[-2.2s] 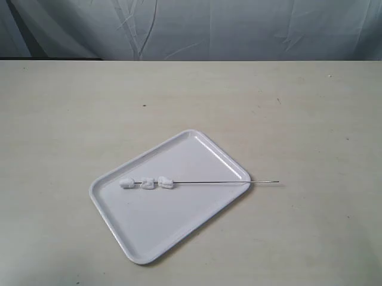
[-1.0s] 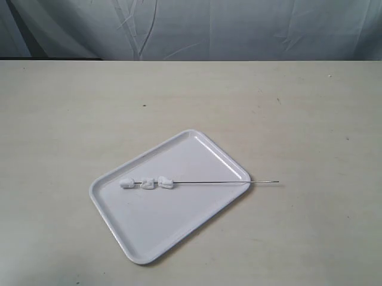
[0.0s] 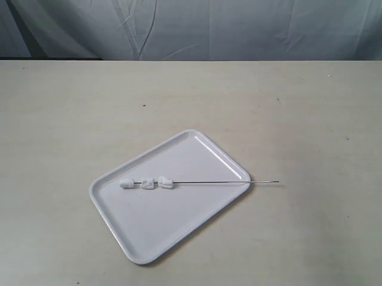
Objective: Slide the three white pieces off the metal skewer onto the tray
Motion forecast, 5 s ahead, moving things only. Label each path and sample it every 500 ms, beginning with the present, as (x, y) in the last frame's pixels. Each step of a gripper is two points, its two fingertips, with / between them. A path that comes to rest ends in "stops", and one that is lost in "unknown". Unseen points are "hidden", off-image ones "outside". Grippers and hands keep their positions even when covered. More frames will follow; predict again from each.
metal skewer: (201, 182) (201, 182) (201, 182) (200, 182) (202, 181) (214, 183) (228, 178) (233, 214) (203, 213) (196, 215) (193, 218)
small white piece: (127, 184) (127, 184) (127, 184) (126, 184) (129, 183) (139, 174) (145, 154) (164, 162) (153, 143) (155, 148) (163, 152)
small white piece: (147, 184) (147, 184) (147, 184) (147, 184) (149, 183) (156, 176) (162, 159) (177, 172) (162, 157) (163, 162) (168, 166)
small white piece: (166, 183) (166, 183) (166, 183) (166, 183) (167, 182) (171, 178) (178, 164) (190, 181) (171, 169) (171, 174) (175, 179)
robot's left gripper: outside outside (47, 132)/(47, 132) (63, 136)/(68, 137) (63, 133)/(71, 134) (76, 124)/(83, 121) (95, 155)/(99, 148) (94, 184)/(99, 178) (85, 173)/(90, 166) (119, 194)/(128, 185) (159, 180)/(173, 170)
robot's right gripper: outside (372, 77)/(372, 77) (227, 147)/(231, 132) (223, 184)/(224, 167) (224, 188)/(224, 181) (237, 197)/(237, 197) (250, 187)/(250, 186) (245, 233)/(245, 232) (205, 235)/(206, 234) (205, 240)/(206, 240) (193, 267)/(194, 267)

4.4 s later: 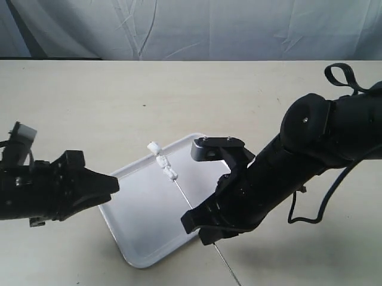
metal skewer: (196, 214) (194, 218) (191, 221) (187, 224) (175, 229) (177, 230) (178, 235) (180, 247) (184, 242) (189, 224) (187, 217)
small white piece: (154, 148) (161, 151) (168, 155) (172, 159) (161, 162) (163, 164) (165, 165) (161, 165) (168, 161) (183, 152) (186, 149)
small white piece: (162, 161) (167, 166) (173, 170) (174, 173) (163, 175) (165, 177) (168, 183) (167, 200) (170, 197) (177, 178) (177, 179)
small white piece: (171, 173) (174, 178) (178, 182) (179, 186) (167, 189) (169, 192) (171, 199) (172, 215) (175, 213) (182, 194) (181, 194)
robot's left gripper: (110, 193)/(118, 183) (150, 186)/(163, 174) (166, 168)/(179, 156) (159, 167)/(173, 156) (159, 168)/(174, 157) (163, 167)/(172, 161) (165, 167)/(173, 161) (161, 166)/(169, 161) (157, 167)/(167, 161) (169, 171)/(182, 162) (170, 182)/(182, 173)
robot's right gripper: (201, 242)/(202, 241) (205, 260)/(206, 260) (193, 266)/(194, 266) (187, 269)/(189, 269) (177, 274)/(178, 274) (178, 277)/(179, 277) (178, 283)/(180, 282) outside outside (197, 280)/(199, 280) (190, 267)/(191, 266)

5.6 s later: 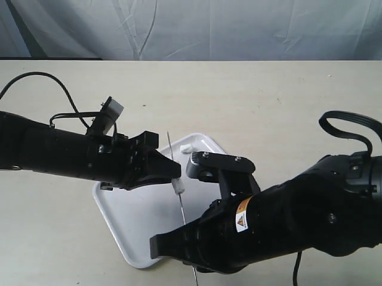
metal skewer: (183, 212) (192, 235) (184, 216) (184, 215) (180, 218) (176, 219) (176, 226) (180, 244) (183, 251) (181, 224) (178, 204)
small white piece: (175, 173) (180, 189) (177, 170) (177, 170) (172, 171) (168, 170) (167, 170) hidden hidden hidden hidden
small white piece: (178, 186) (187, 213) (180, 192) (180, 192) (176, 194) (172, 195) (172, 203) (175, 224) (178, 230) (177, 207) (176, 191)
robot's left gripper: (175, 177)/(182, 171) (164, 175)/(172, 170) (173, 178)/(184, 170) (172, 177)/(182, 171) (170, 177)/(180, 171) (170, 177)/(180, 171) (171, 176)/(178, 172) (162, 175)/(170, 171) (158, 175)/(169, 170) (173, 178)/(184, 170) (175, 184)/(186, 177)
robot's right gripper: (184, 257)/(185, 257) outside (185, 267)/(187, 267) (184, 266)/(186, 266) (183, 269)/(184, 269) (176, 270)/(178, 270) (178, 276)/(179, 276) outside outside (177, 262)/(179, 261) (175, 249)/(176, 249)

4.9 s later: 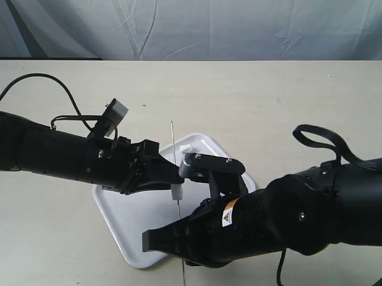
metal skewer: (178, 204) (180, 205) (183, 207) (185, 210) (194, 212) (194, 208) (192, 206) (193, 214) (195, 228) (215, 235) (242, 222)
small white piece: (177, 191) (178, 193) (181, 196) (184, 199) hidden hidden hidden hidden hidden hidden (239, 185)
robot's left gripper: (175, 184)/(186, 177) (172, 187)/(184, 181) (183, 201)/(195, 198) (180, 203)/(189, 201) (182, 194)/(198, 186) (188, 198)/(203, 190) (191, 199)/(201, 194) (188, 193)/(198, 187) (183, 191)/(193, 185) (177, 189)/(187, 184) (173, 195)/(184, 191)
robot's right gripper: (176, 251)/(177, 251) (174, 245)/(175, 245) (174, 244)/(175, 243) (181, 252)/(183, 252) (192, 239)/(193, 239) (191, 230)/(192, 230) (186, 225)/(188, 225) (185, 236)/(186, 236) (191, 257)/(192, 257) outside (266, 265)/(267, 264)

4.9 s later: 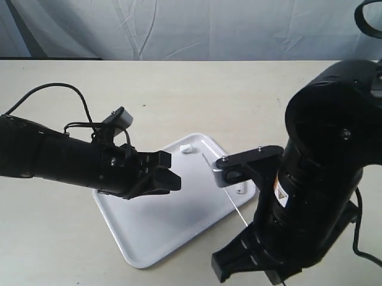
metal skewer: (246, 223) (217, 212) (200, 194) (196, 201) stops
robot's left gripper: (172, 189)/(183, 185) (166, 222)/(166, 222) (164, 227)/(164, 227) (150, 181)/(150, 181) (38, 91)/(39, 91) outside outside outside outside outside outside
robot's right gripper: (270, 283)/(272, 282) (228, 240)/(229, 239) (205, 201)/(209, 199) (220, 116)/(225, 113) (301, 88)/(308, 84) outside outside outside outside outside outside

